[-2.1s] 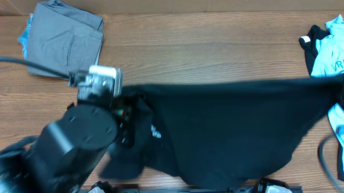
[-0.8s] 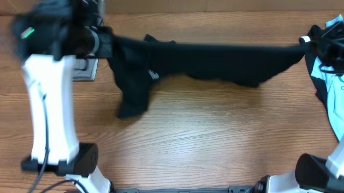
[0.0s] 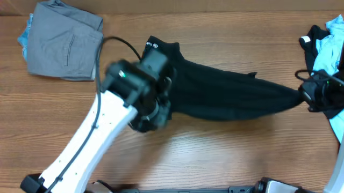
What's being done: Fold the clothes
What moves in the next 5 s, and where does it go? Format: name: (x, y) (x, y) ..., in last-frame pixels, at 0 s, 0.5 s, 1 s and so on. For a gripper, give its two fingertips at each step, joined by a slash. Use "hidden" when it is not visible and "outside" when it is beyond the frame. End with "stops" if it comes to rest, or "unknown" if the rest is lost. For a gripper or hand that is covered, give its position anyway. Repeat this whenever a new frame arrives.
black t-shirt: (200, 89) (198, 101) (200, 108) (201, 109) (202, 110) (202, 110) (195, 111) (186, 111) (178, 112) stops
robot's left gripper: (155, 122)/(156, 122) (151, 156)/(152, 156) (150, 163)/(176, 170) (146, 121)/(146, 121) (140, 123)/(141, 123) (137, 126)/(137, 126) (116, 124)/(116, 124) (80, 105)/(80, 105) (89, 96)/(115, 86) (97, 94)/(123, 86) (97, 94)/(123, 86)
robot's right gripper: (307, 100)/(307, 101) (308, 116)/(308, 116) (309, 110)/(324, 135) (311, 104)/(317, 114) (296, 100)/(301, 107) (285, 105)/(290, 111) (277, 109)/(282, 116) (261, 95)/(269, 103) (245, 76)/(253, 83) (236, 77)/(243, 84) (234, 79)/(241, 86)

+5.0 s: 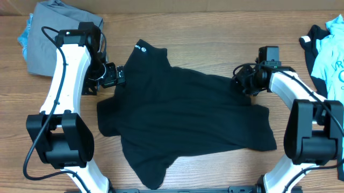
black t-shirt: (178, 112) (178, 112) (178, 112) (186, 109) (198, 103) stops
robot's left gripper: (97, 94)/(123, 86) (97, 94)/(123, 86) (97, 94)/(123, 86) (96, 93)/(123, 86) (96, 92)/(122, 85) (105, 89)/(131, 84) (133, 106)/(155, 108) (144, 141)/(170, 146) (146, 171)/(174, 172) (145, 174)/(171, 168) (144, 176)/(163, 171)
robot's right gripper: (234, 79)/(241, 86) (235, 79)/(240, 84) (238, 80)/(238, 80) (250, 65)/(250, 66) (274, 37)/(276, 40) (281, 35)/(301, 53) (283, 59)/(303, 78) (285, 70)/(310, 92) (274, 83)/(297, 104) stops

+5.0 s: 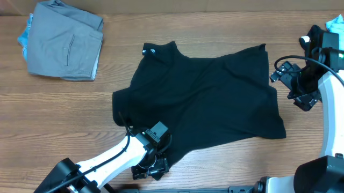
black t-shirt: (198, 103) (196, 103) (194, 102) (194, 102) (194, 102) (195, 98) (195, 92) (196, 90) stops
robot's left gripper: (144, 176)/(163, 171) (152, 173)/(152, 173) (142, 165)/(142, 165) (141, 162)/(142, 162) (141, 164)/(141, 164) (141, 162)/(141, 162) (151, 134)/(151, 134) (150, 107)/(151, 107) (128, 97)/(149, 94) (130, 105)/(149, 103) (147, 122)/(147, 122)
robot's right gripper: (273, 84)/(295, 104) (257, 106)/(276, 124) (252, 119)/(271, 137) (251, 130)/(264, 145) (253, 136)/(259, 144) (264, 137)/(264, 138) (265, 114)/(266, 115) (263, 97)/(263, 97) (253, 81)/(267, 101) (258, 96)/(271, 110) (259, 103)/(264, 108)

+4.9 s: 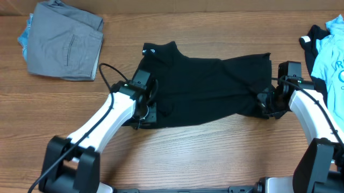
black t-shirt: (196, 89) (196, 89) (194, 89) (193, 88) (193, 88) (194, 88) (179, 92) (175, 93) stops
robot's left gripper: (146, 120)/(146, 120) (147, 125)/(147, 125) (130, 123)/(130, 123) (108, 127)/(109, 127) (125, 114)/(129, 113) (145, 117)/(146, 117) (122, 115)/(122, 115) (116, 115)/(117, 115) stops
robot's right gripper: (259, 104)/(264, 109) (257, 108)/(260, 112) (257, 112)/(258, 114) (262, 117)/(264, 119) (258, 107)/(277, 125) (253, 106)/(272, 123) (250, 109)/(270, 125) (232, 116)/(252, 126) (231, 124)/(251, 133) (229, 124)/(249, 133) (236, 129)/(241, 131)

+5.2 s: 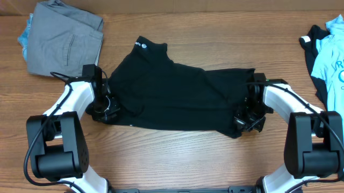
black t-shirt: (175, 93) (172, 97) stops
robot's left gripper: (116, 116)/(116, 116) (112, 120)/(112, 120) (104, 125)/(104, 125) (107, 121)/(130, 111) (119, 121)/(139, 112) (128, 114)/(134, 111) (135, 106)/(135, 106) (130, 86)/(140, 81) (127, 100)/(132, 98) (126, 107)/(126, 107) (123, 121)/(124, 121)
robot's right gripper: (239, 131)/(239, 131) (250, 132)/(252, 133) (259, 132)/(263, 134) (239, 113)/(253, 123) (222, 108)/(243, 121) (222, 107)/(242, 120) (221, 106)/(242, 119) (221, 102)/(241, 114) (220, 103)/(239, 113) (224, 113)/(233, 118) (229, 121)/(232, 123)

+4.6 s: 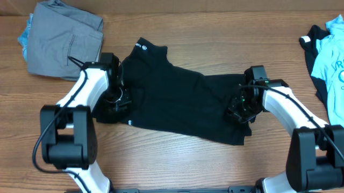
robot's left gripper: (127, 110)/(127, 110) (122, 123)/(122, 123) (124, 131)/(124, 131) (124, 106)/(136, 102) (116, 39)/(144, 36) (129, 42)/(152, 43) (131, 45)/(151, 48) (131, 45)/(148, 48) (138, 46)/(141, 46) stops
robot's right gripper: (225, 114)/(232, 118) (231, 122)/(233, 123) (241, 120)/(242, 120) (254, 90)/(262, 96) (241, 74)/(262, 89) (231, 79)/(254, 91) (229, 79)/(252, 91) (229, 79)/(253, 91) (234, 71)/(257, 83) (244, 55)/(266, 68) (238, 63)/(258, 75)

